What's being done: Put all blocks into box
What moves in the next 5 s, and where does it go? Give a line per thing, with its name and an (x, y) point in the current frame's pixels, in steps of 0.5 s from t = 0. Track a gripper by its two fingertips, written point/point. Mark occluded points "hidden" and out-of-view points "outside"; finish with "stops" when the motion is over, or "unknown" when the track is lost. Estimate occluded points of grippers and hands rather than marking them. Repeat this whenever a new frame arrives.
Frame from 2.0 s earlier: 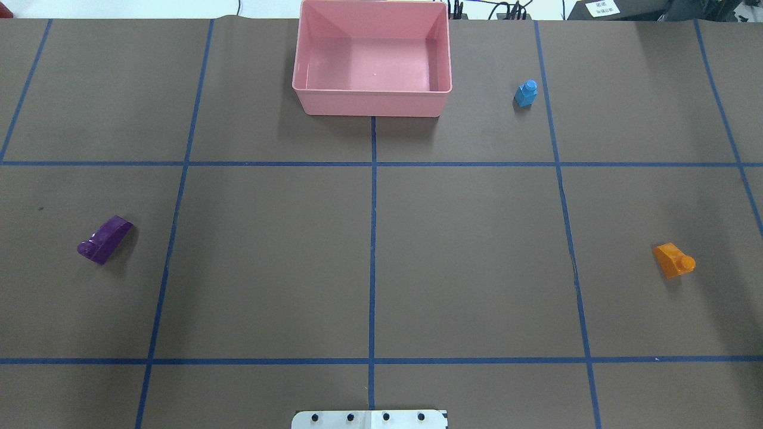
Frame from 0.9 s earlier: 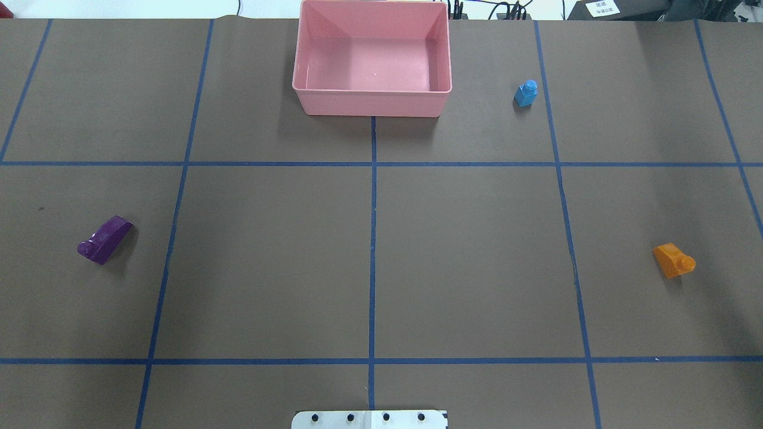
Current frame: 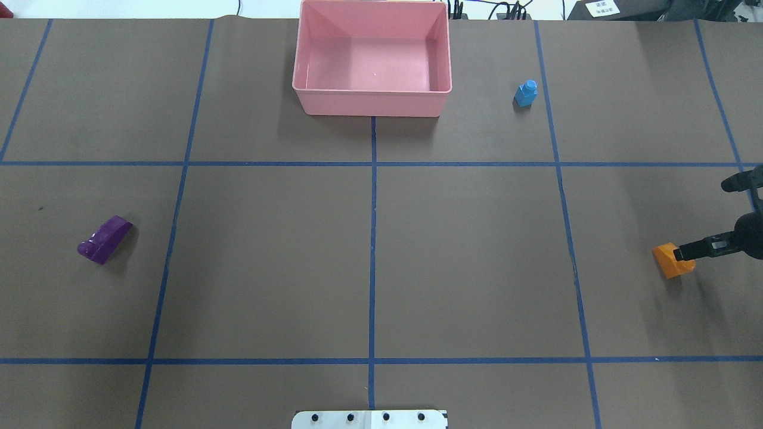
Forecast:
orange block: (674, 260) (674, 260) (674, 260) (655, 235) (578, 167) (502, 100) hidden hidden (435, 45) (419, 72) (416, 74)
robot's right gripper: (681, 255)/(722, 246) (665, 265)/(706, 257) (673, 265)/(688, 262) (660, 247)/(676, 243) (595, 178)/(611, 176) (495, 100)/(513, 99) (435, 55)/(453, 54) (422, 45)/(438, 45) (427, 49)/(443, 49) (416, 46)/(454, 46) (403, 33)/(446, 34)

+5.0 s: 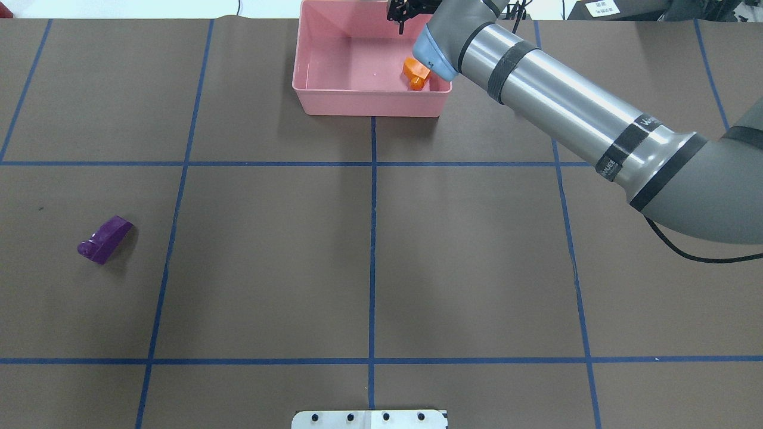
purple block: (105, 240) (105, 240) (105, 240) (105, 240) (105, 240) (106, 238) (108, 233) (161, 192) (237, 135) (286, 88) (311, 48)
robot's left gripper: outside outside outside (26, 215)/(60, 239) (58, 238)/(91, 262) (72, 243)/(100, 263) (87, 247)/(99, 255) (125, 222)/(140, 225) (225, 156)/(241, 155) (292, 90)/(309, 87) (311, 52)/(328, 50)
robot's right gripper: (403, 33)/(446, 33) (415, 35)/(462, 36) (487, 83)/(536, 84) (584, 156)/(634, 152) (625, 189)/(674, 184) (627, 191)/(676, 186) (626, 191)/(675, 186) (622, 191)/(670, 185) (610, 183)/(657, 177) stops

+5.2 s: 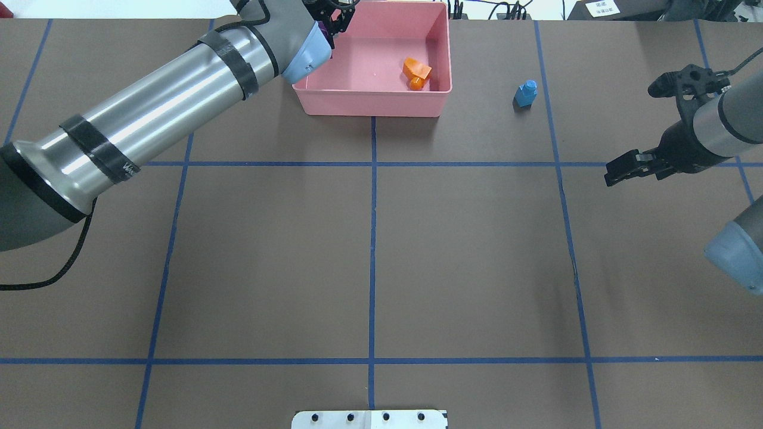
purple block: (320, 35) (327, 72) (326, 79) stops
small blue block: (526, 93) (526, 93) (526, 93) (526, 93) (526, 93) (527, 92) (528, 89) (510, 48) (452, 29) (370, 30) hidden
robot's left gripper: (313, 50)/(329, 48) (308, 48)/(336, 45) (302, 44)/(348, 40) (246, 77)/(290, 74) (145, 136)/(185, 146) (91, 164)/(129, 180) (89, 166)/(127, 182) (90, 166)/(128, 182) stops
robot's right gripper: (608, 181)/(655, 175) (607, 181)/(654, 175) (598, 177)/(644, 171) (566, 152)/(609, 148) (532, 120)/(571, 114) (513, 99)/(547, 94) (522, 92)/(536, 89) (505, 43)/(520, 42) (423, 17)/(440, 20) (351, 42)/(367, 45) (339, 54)/(359, 56)

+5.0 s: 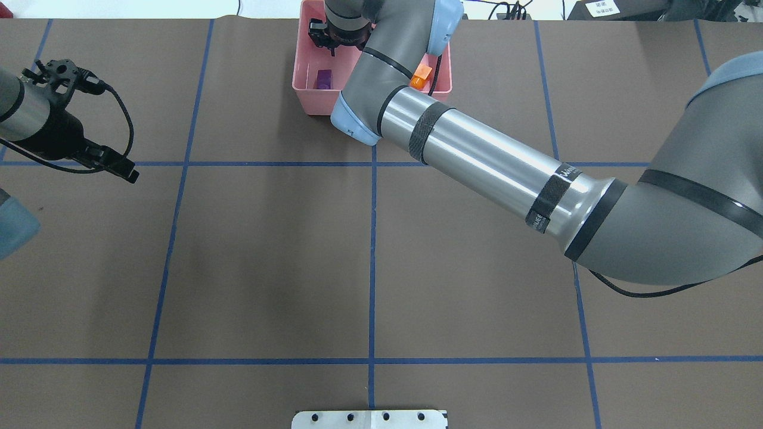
robot's left gripper: (94, 167)/(134, 180) (90, 169)/(130, 183) (53, 195)/(94, 211) (39, 226)/(78, 245) (19, 299)/(50, 328) outside outside outside outside stops
robot's right gripper: (338, 54)/(360, 56) (336, 51)/(371, 54) (337, 43)/(384, 47) (399, 69)/(452, 71) (504, 129)/(561, 123) (606, 197)/(665, 185) (693, 241)/(755, 222) (731, 263)/outside (744, 264)/outside stops

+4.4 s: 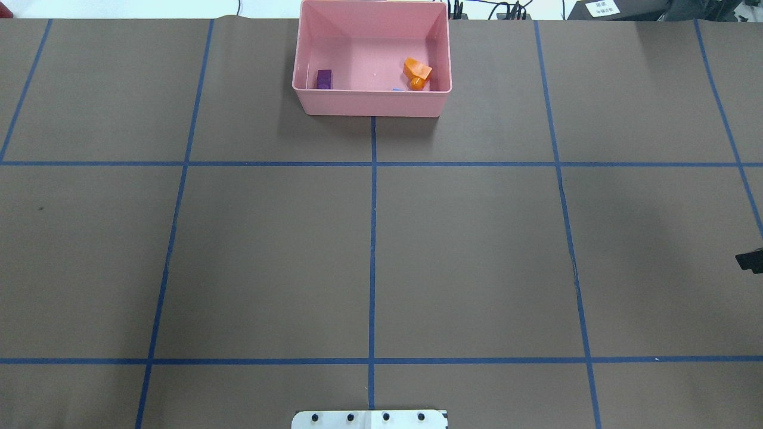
long blue block: hidden hidden hidden hidden hidden hidden hidden hidden (231, 340) (282, 249) (333, 119)
robot's left gripper: outside outside outside outside outside outside outside outside (228, 341)/(245, 346) (282, 230)/(302, 231) (328, 109)/(348, 106)
robot's right gripper: (743, 262)/outside (743, 262)/outside (742, 262)/outside (742, 262)/outside (742, 263)/outside (742, 262)/outside (741, 256)/outside outside outside outside outside

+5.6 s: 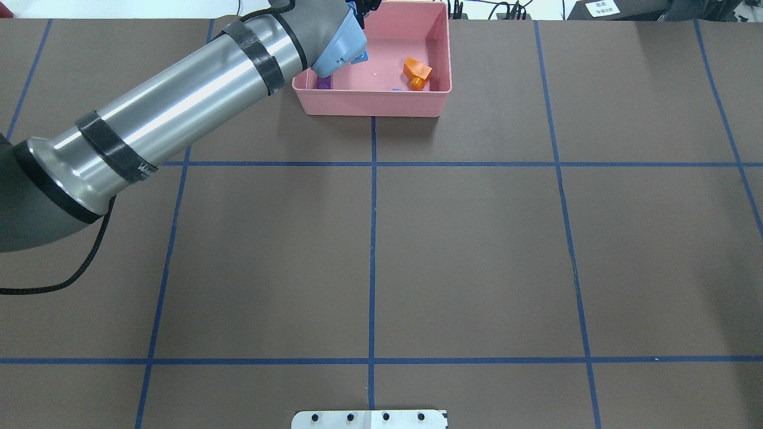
long blue block: (354, 35) (346, 36) (342, 55) (337, 72) stops
robot's left gripper: (340, 32)/(357, 28) (332, 25)/(354, 18) (327, 30)/(373, 20) (243, 83)/(289, 86) (61, 140)/(97, 164) outside/(22, 180) stops

